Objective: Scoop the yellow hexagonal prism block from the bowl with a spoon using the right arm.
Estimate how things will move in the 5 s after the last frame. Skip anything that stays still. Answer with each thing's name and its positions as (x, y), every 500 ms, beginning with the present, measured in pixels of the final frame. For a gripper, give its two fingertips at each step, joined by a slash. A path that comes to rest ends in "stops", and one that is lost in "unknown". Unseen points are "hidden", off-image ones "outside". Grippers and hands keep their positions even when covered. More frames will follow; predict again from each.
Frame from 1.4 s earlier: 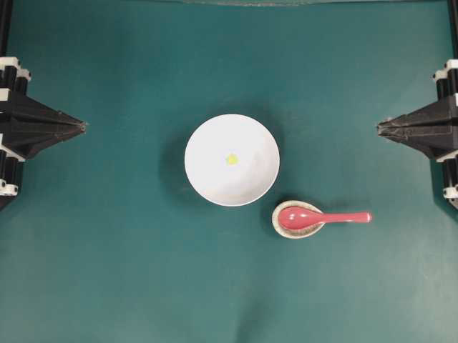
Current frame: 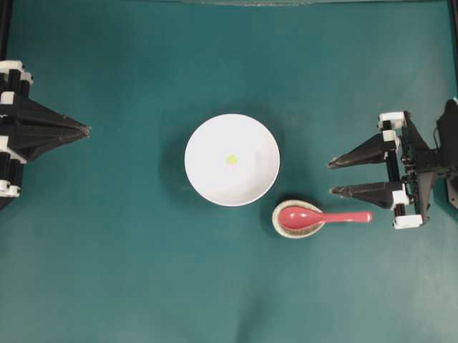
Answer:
robot's right gripper: (340, 202)/(333, 157) (337, 220)/(334, 179) (336, 234)/(335, 194) (335, 232)/(335, 194) (336, 234)/(337, 196) (335, 234)/(336, 196) (336, 229)/(336, 205) (336, 229)/(336, 207) (339, 238)/(339, 202) (337, 235)/(337, 199) (335, 234)/(336, 198)

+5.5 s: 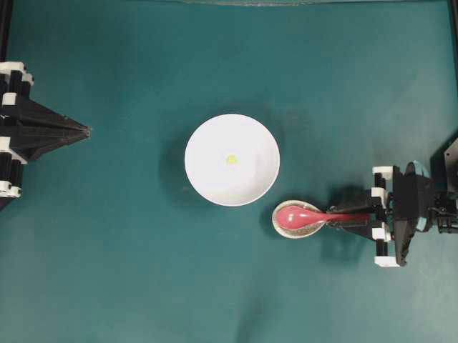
red spoon: (320, 217) (317, 214) (297, 183) (276, 153) (261, 147) (261, 155) (269, 148) (266, 150) (264, 154) (254, 156) (243, 152)
yellow hexagonal block: (232, 159) (232, 159) (232, 159) (232, 159) hidden hidden (233, 159) (233, 159) (233, 159) (224, 159) (212, 156)
robot's right gripper: (334, 229)/(334, 205) (333, 227)/(332, 200) (312, 196)/(312, 169) (292, 162)/(294, 136) (274, 155)/(278, 131) (275, 167)/(279, 146) (275, 154)/(281, 132) (275, 156)/(281, 134) (273, 159)/(278, 137) (261, 162)/(265, 140) (247, 158)/(252, 136)

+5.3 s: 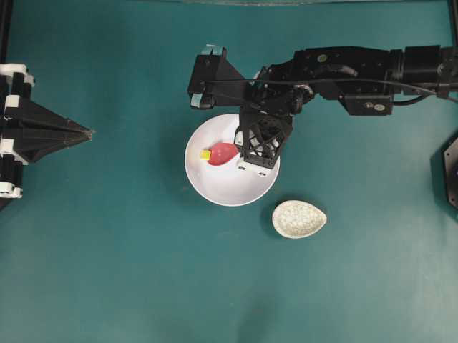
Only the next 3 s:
red spoon: (235, 149) (233, 151) (230, 155) (232, 149) (235, 141) (239, 112) (250, 109)
yellow hexagonal block: (205, 154) (201, 155) (198, 159) (201, 152) (205, 144) (211, 111) (224, 108)
robot's right gripper: (240, 154)/(244, 131) (236, 153)/(241, 131) (232, 158)/(237, 136) (235, 156)/(241, 133) (243, 147)/(249, 124) (254, 124)/(260, 98) (267, 121)/(273, 95)

